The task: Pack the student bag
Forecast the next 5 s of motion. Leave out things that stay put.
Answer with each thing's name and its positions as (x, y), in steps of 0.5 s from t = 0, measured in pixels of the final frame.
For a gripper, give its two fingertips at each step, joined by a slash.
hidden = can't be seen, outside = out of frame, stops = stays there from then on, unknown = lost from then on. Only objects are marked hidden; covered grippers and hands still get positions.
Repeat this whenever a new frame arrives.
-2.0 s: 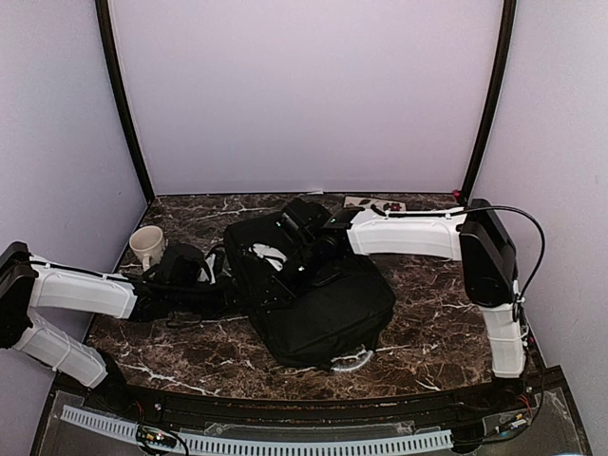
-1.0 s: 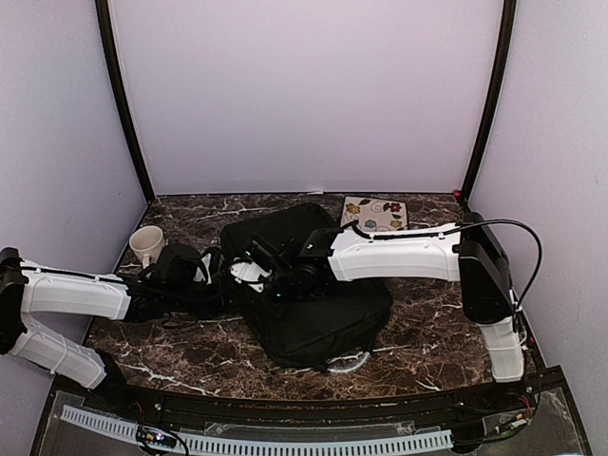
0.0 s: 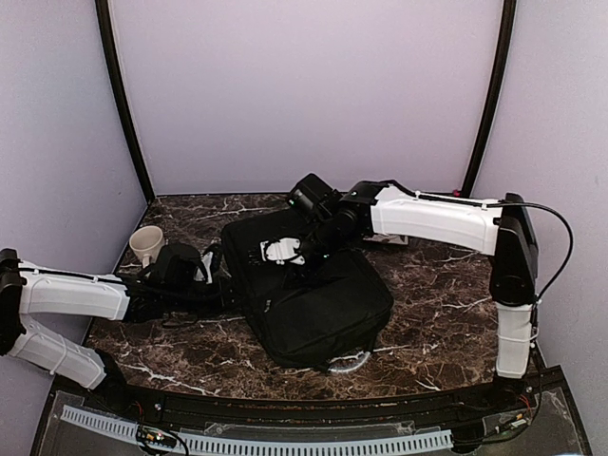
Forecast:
left gripper: (241, 294)/(241, 302) (252, 308)/(252, 316) (264, 316)/(264, 324) (258, 316)/(258, 324) (256, 316)/(256, 323) (259, 315)/(259, 322) (259, 314)/(259, 321) stops
right gripper: (286, 285)/(295, 288) (276, 302)/(284, 303) (273, 311)/(282, 311) (272, 314)/(280, 313) (275, 313)/(282, 311) (283, 305)/(291, 306) (294, 295)/(302, 296) (292, 296)/(301, 299) (288, 299)/(295, 302) (282, 302)/(289, 305) (283, 298)/(290, 300)

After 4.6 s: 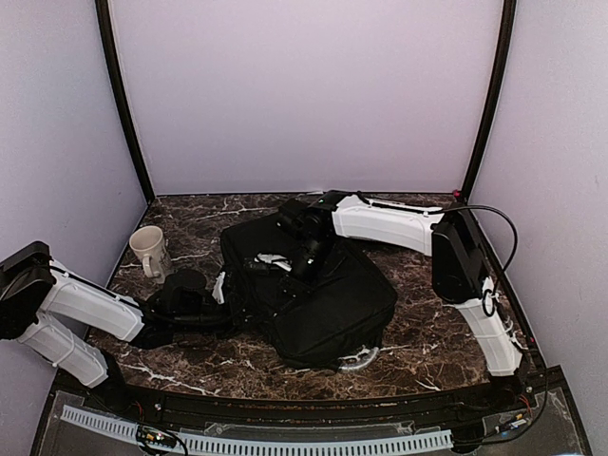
black backpack: (309, 288) (310, 284) (310, 280) (310, 275) stops
left gripper: (260, 314)/(260, 321) (264, 311)/(264, 318) (269, 309)/(269, 317) (274, 310)/(274, 318) (277, 311)/(277, 319) (278, 314)/(277, 322) (279, 316)/(278, 324) (279, 316)/(278, 324) (279, 316)/(278, 324) (277, 316)/(276, 324) (273, 317)/(272, 325)
right gripper: (281, 301)/(288, 304) (284, 296)/(291, 299) (285, 290)/(291, 293) (280, 280)/(287, 283) (277, 274)/(283, 277) (285, 281)/(293, 284) (292, 288)/(302, 291) (287, 294)/(297, 297) (286, 282)/(295, 285) (291, 274)/(299, 277) (293, 289)/(301, 292)

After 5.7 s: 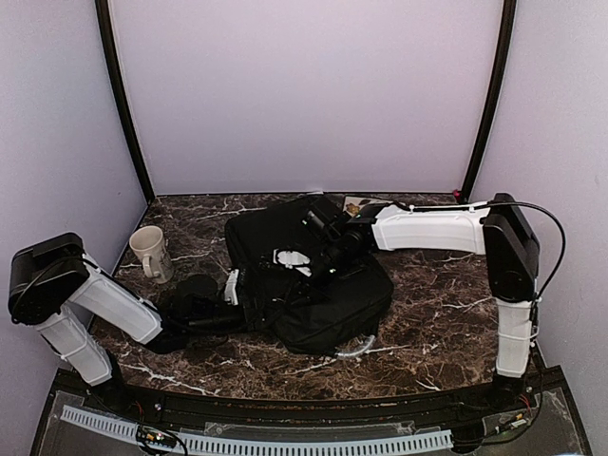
left gripper: (274, 312)/(275, 318) (276, 303)/(277, 309) (275, 304)/(276, 310) (273, 304)/(274, 310) (272, 305)/(273, 311) (271, 306)/(272, 312) (269, 305)/(270, 311) (269, 303)/(270, 309) (269, 299)/(268, 306) (256, 277)/(249, 290) (243, 224)/(237, 244)
right gripper: (288, 298)/(296, 300) (290, 317)/(300, 319) (293, 288)/(300, 291) (280, 296)/(287, 299) (275, 297)/(282, 299) (278, 290)/(284, 292) (306, 271)/(311, 273) (343, 251)/(347, 254) (363, 237)/(368, 241) (398, 195)/(405, 202) (436, 183)/(444, 202)

